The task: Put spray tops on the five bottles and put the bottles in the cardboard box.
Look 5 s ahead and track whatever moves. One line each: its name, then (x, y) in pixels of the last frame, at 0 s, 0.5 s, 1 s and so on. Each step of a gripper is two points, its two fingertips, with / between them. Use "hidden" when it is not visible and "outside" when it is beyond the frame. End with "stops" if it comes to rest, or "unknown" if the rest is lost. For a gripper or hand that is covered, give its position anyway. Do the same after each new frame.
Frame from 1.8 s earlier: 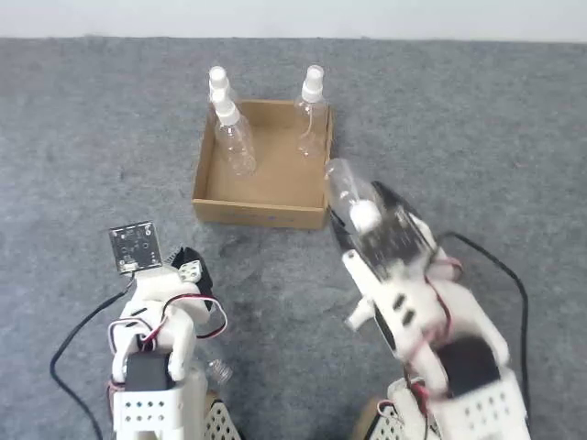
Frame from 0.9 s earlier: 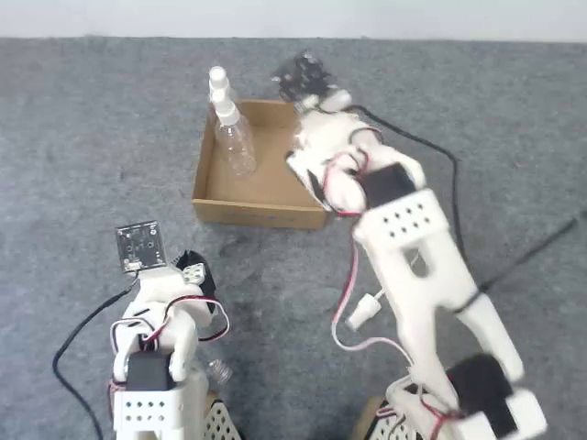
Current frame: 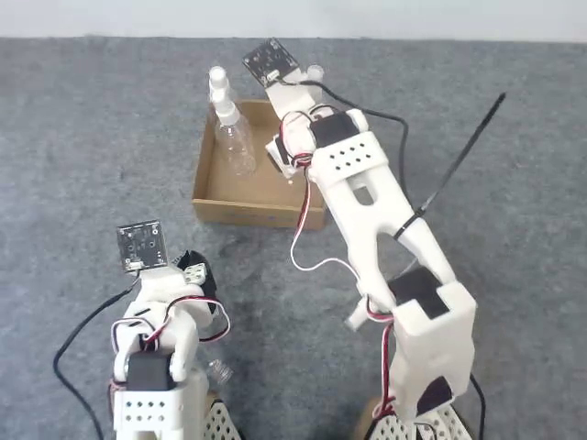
left gripper: (192, 251)/(186, 251) (192, 251)/(186, 251) (192, 251)/(186, 251) (192, 251)/(186, 251) (192, 251)/(187, 251) (192, 252)/(187, 252) (176, 249)/(170, 249) (151, 244)/(144, 245) (95, 254)/(89, 258) (31, 281)/(25, 287) (4, 297)/(0, 304)
right gripper: (288, 164)/(317, 153) (288, 166)/(317, 155) (288, 166)/(320, 154) (288, 166)/(322, 153) (288, 159)/(326, 146) (289, 150)/(329, 137) (282, 150)/(323, 135) (252, 198)/(287, 175) (209, 267)/(234, 238) (183, 311)/(201, 280) (176, 333)/(194, 301)

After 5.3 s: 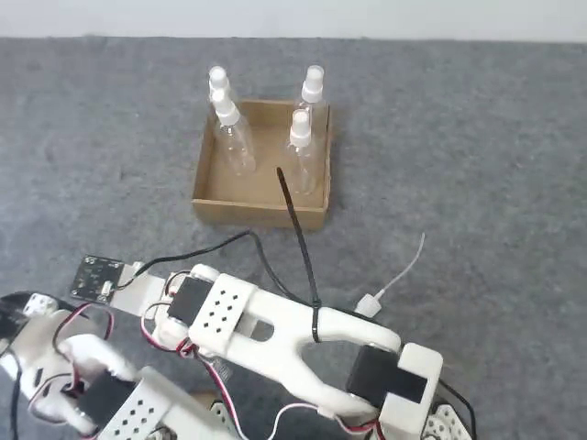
clear bottle without top: (188, 338) (193, 324) (180, 341) hidden hidden (172, 346) (172, 346) (172, 346) (169, 345) (162, 345) (161, 344)
left gripper: (3, 296)/(0, 303) (3, 296)/(0, 303) (3, 296)/(0, 303) (3, 296)/(0, 303) (3, 296)/(0, 303) (3, 296)/(0, 303) (3, 296)/(0, 303) (1, 304)/(0, 312) (0, 313)/(0, 319) (0, 314)/(0, 321) (5, 295)/(0, 305)
right gripper: (178, 342)/(195, 310) (203, 311)/(220, 283) (216, 300)/(232, 273) (186, 329)/(203, 299) (169, 347)/(186, 317) (199, 321)/(216, 293) (196, 316)/(213, 288) (176, 339)/(197, 301) (170, 353)/(196, 300) (185, 339)/(210, 289) (192, 325)/(219, 281)

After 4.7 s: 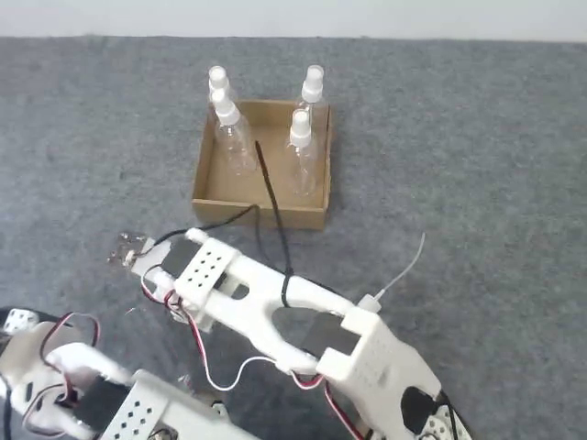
clear bottle without top: (159, 346) (163, 344) (163, 344) (164, 343) (166, 343) (173, 341) (180, 339) (195, 333) (241, 311) stops
left gripper: (0, 314)/(0, 321) (8, 281)/(0, 295) (35, 283)/(13, 298) (53, 287)/(21, 302) (60, 295)/(23, 307) (97, 308)/(68, 310) (134, 321)/(113, 314) (173, 328)/(159, 312) (221, 308)/(213, 293) (198, 273)/(186, 264) (124, 295)/(99, 291)
right gripper: (194, 329)/(219, 284) (191, 322)/(218, 280) (215, 307)/(245, 267) (239, 292)/(271, 254) (262, 274)/(299, 241) (286, 274)/(327, 242) (310, 275)/(355, 244) (329, 275)/(377, 245) (329, 275)/(377, 245) (329, 275)/(377, 245) (304, 295)/(344, 257)

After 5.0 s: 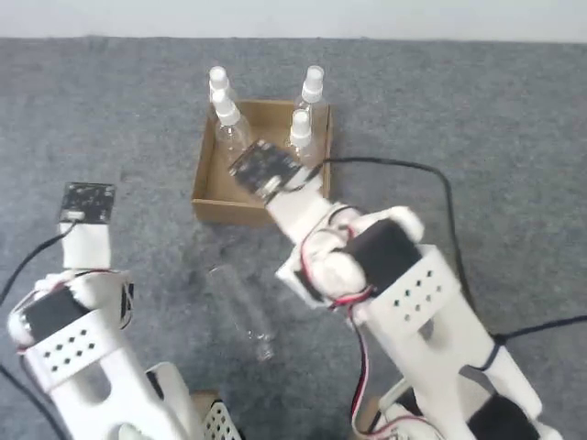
clear bottle without top: (241, 310) (241, 310) (241, 310) (241, 310) (241, 310) (241, 310) (255, 288) (303, 254) (377, 241) (426, 252) (464, 270)
left gripper: (124, 295)/(99, 291) (121, 289)/(94, 289) (118, 283)/(90, 283) stops
right gripper: (304, 295)/(344, 257) (251, 324)/(282, 284) (233, 328)/(263, 287) (225, 326)/(259, 288) (226, 327)/(260, 292) (232, 329)/(261, 306) (246, 312)/(272, 292) (288, 270)/(317, 256) (360, 237)/(394, 239) (416, 242)/(428, 263) (462, 252)/(456, 288)

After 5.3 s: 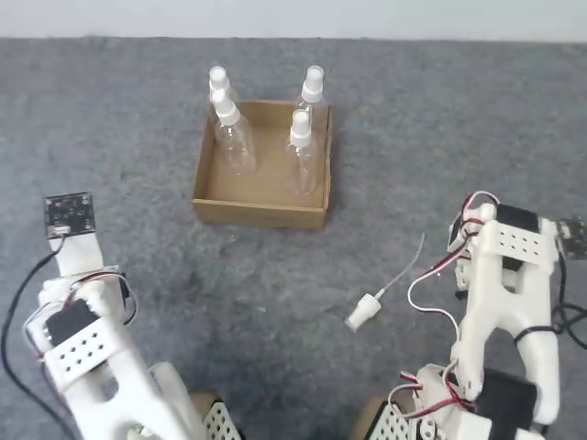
clear bottle without top: (462, 294) (462, 302) (458, 316) (457, 318) (456, 320) (456, 322) (456, 324) (456, 324) (456, 322) (455, 318) (455, 314)
right gripper: (466, 270)/(460, 303) (466, 271)/(468, 317) (471, 265)/(477, 316) (459, 278)/(482, 309) (448, 291)/(487, 302) (438, 306)/(488, 294) (437, 332)/(471, 291) (440, 345)/(458, 291) (439, 340)/(459, 291) (438, 322)/(470, 290) (435, 306)/(478, 289)

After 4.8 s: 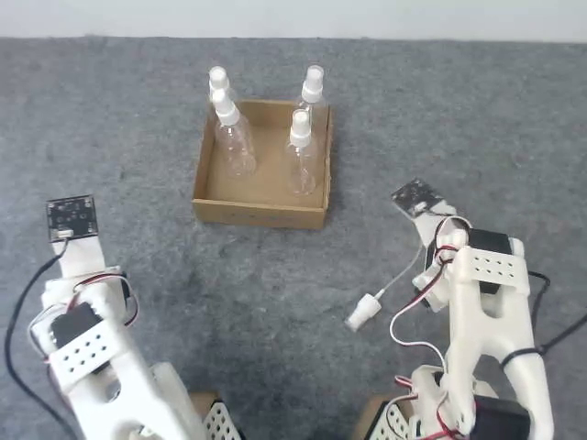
clear bottle without top: (455, 315) (455, 313) (449, 310) (449, 309) (451, 309) (451, 303) (450, 294) (448, 280) (441, 250) (437, 243) (465, 240)
left gripper: (125, 280)/(97, 282) (125, 280)/(97, 282) (125, 280)/(97, 282) (125, 280)/(97, 282) (125, 281)/(98, 283) (128, 281)/(101, 282) (132, 280)/(105, 281) (141, 279)/(113, 279) (165, 281)/(138, 279) (165, 281)/(138, 279) (185, 274)/(160, 269)
right gripper: (437, 312)/(477, 290) (432, 297)/(479, 287) (418, 294)/(466, 282) (425, 307)/(465, 284) (429, 307)/(461, 287) (426, 298)/(457, 281) (418, 284)/(454, 270) (412, 266)/(452, 256) (410, 233)/(453, 228) (411, 222)/(453, 218) (447, 215)/(486, 223)

